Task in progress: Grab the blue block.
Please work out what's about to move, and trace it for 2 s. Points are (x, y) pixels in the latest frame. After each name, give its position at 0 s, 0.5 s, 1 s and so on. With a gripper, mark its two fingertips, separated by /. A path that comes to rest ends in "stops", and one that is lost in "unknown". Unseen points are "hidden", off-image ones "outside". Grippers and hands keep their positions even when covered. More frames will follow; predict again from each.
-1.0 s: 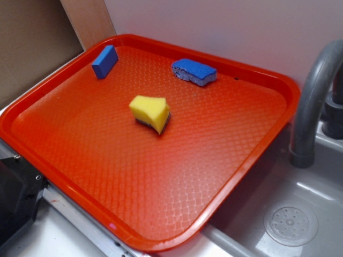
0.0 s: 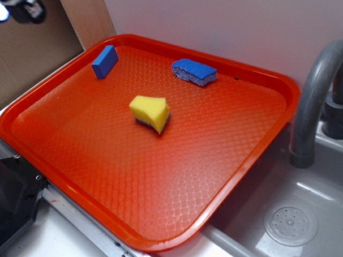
robot's right gripper: (10, 13)/(41, 13) (52, 32)/(84, 29) (74, 50)/(105, 48) (88, 60)/(118, 59) (99, 68)/(119, 69)

